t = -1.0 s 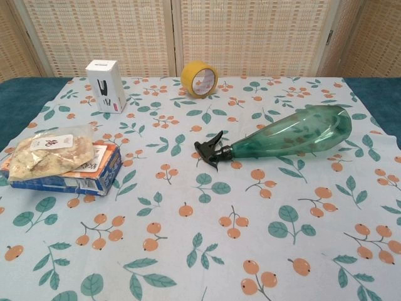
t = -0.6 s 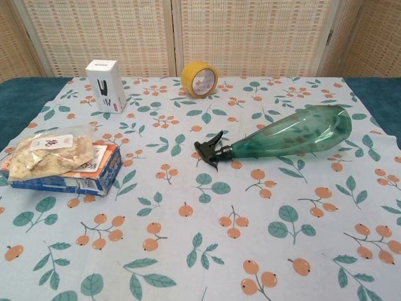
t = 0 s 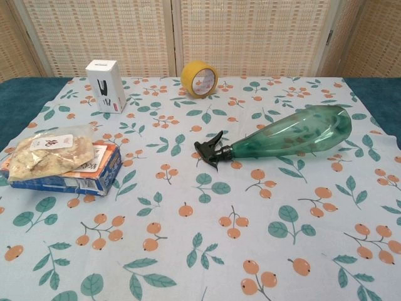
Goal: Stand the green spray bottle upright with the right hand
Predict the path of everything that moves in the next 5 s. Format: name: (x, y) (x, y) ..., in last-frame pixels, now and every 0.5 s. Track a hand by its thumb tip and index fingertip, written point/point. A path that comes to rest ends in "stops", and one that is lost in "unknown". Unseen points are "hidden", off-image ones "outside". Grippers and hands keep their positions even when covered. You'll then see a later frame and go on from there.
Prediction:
green spray bottle: (286, 135) (286, 135) (286, 135) (286, 135) (285, 135) (281, 133) (268, 109) (279, 67) (291, 68) (286, 96) (279, 104)
right robot hand: outside (281, 95)/(251, 41) (260, 154)/(232, 104) (262, 162)/(238, 118) (263, 163)/(250, 131) (252, 157)/(248, 128) (235, 126)/(236, 95) (258, 45)/(271, 33) (286, 32)/(306, 20) (280, 72)/(298, 52) (270, 85)/(287, 62)

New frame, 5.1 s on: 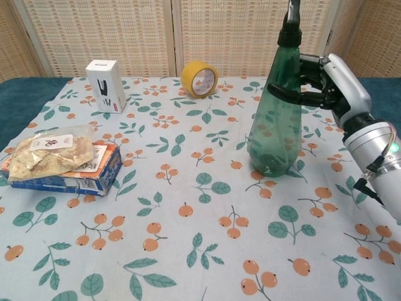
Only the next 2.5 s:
right robot hand: (269, 87)/(285, 63) (268, 101)/(273, 62) (275, 110)/(289, 50) (322, 113)/(328, 43) (377, 106)/(368, 26) outside

